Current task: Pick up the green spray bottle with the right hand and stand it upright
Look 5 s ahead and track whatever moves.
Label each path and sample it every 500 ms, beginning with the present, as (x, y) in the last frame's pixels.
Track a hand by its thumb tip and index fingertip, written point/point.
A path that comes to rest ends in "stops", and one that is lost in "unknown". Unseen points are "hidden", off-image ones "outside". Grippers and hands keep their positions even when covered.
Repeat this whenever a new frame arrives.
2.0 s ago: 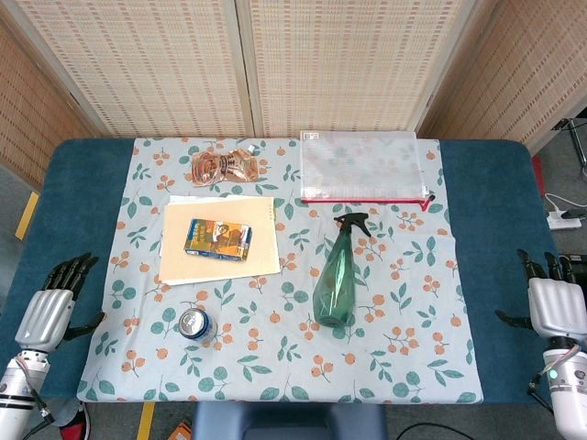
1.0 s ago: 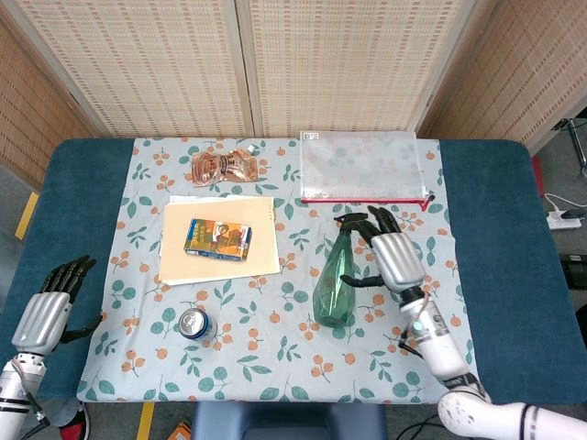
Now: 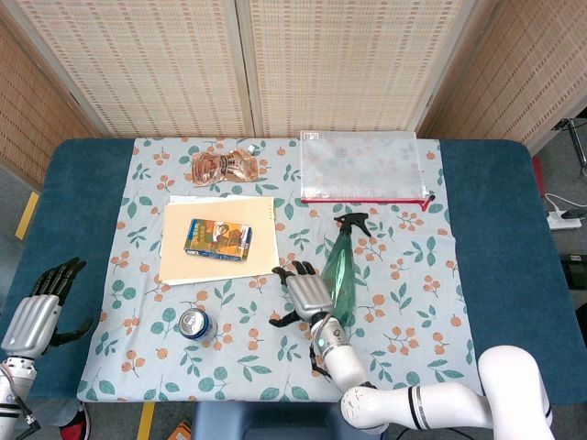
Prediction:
green spray bottle: (337, 279) (346, 278) (372, 275) (402, 274) (414, 271) (410, 275) (412, 280) stops
right robot hand: (270, 321)/(272, 269) (304, 332)/(304, 276) (339, 330)/(336, 273) (379, 322)/(370, 266) (406, 316)/(395, 261) (363, 305)/(356, 250) (355, 262)/(359, 231) (375, 258)/(405, 220) (384, 253)/(411, 215) (380, 249)/(405, 213) (364, 245)/(389, 213)

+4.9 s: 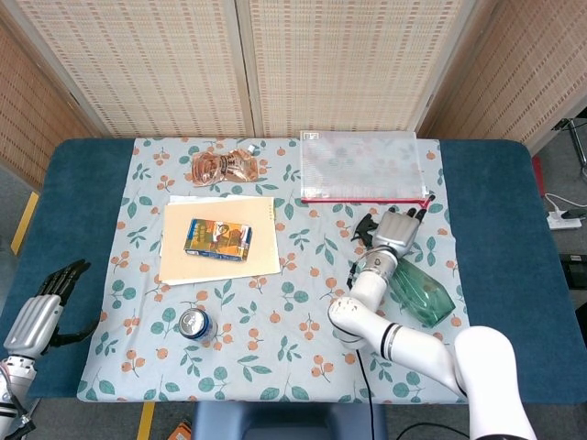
green spray bottle: (412, 280) (412, 280) (412, 280) (412, 280) (407, 282) (390, 268) (360, 246) (337, 239) (346, 272) (349, 280) (351, 285)
right robot hand: (363, 243)/(389, 210) (366, 249)/(389, 220) (368, 254)/(387, 229) (368, 256)/(380, 230) (367, 257)/(376, 231) (350, 246)/(364, 215) (321, 227)/(346, 196) (318, 237)/(338, 208) (329, 273)/(343, 248) (331, 281)/(344, 255) (335, 286)/(347, 260)

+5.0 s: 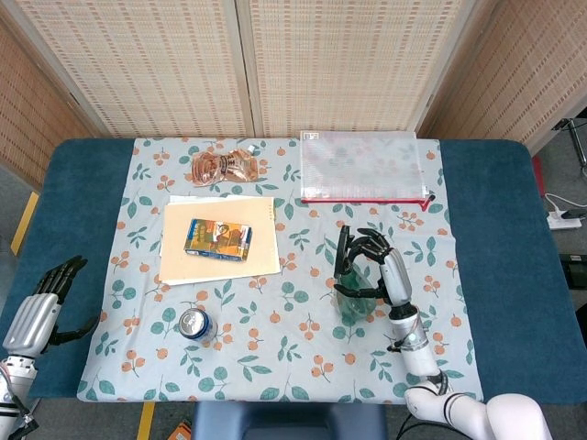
green spray bottle: (351, 285) (360, 288) (358, 282) (343, 263) (347, 270) (354, 276) (362, 280) (367, 281) (371, 282) (374, 282) (382, 280)
right robot hand: (335, 286)/(347, 260) (343, 289)/(356, 263) (340, 283)/(354, 257) (322, 259)/(337, 235) (327, 274)/(339, 249) (337, 279)/(352, 251) (348, 282)/(364, 253) (354, 286)/(371, 253) (360, 287)/(370, 255) (364, 289)/(372, 252) (373, 286)/(379, 247)

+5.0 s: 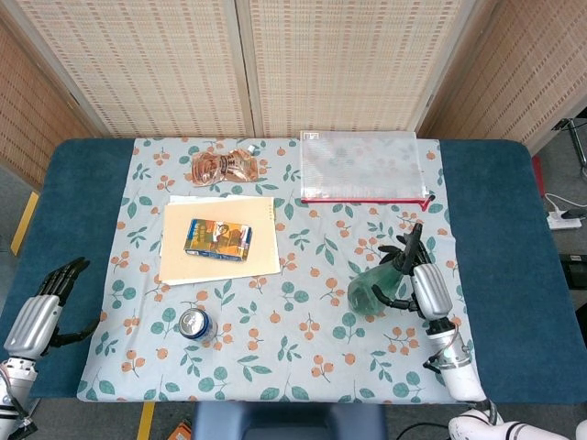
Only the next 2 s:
right robot hand: (373, 286)/(379, 247) (370, 286)/(377, 240) (367, 291)/(375, 241) (366, 297)/(376, 240) (367, 302)/(379, 239)

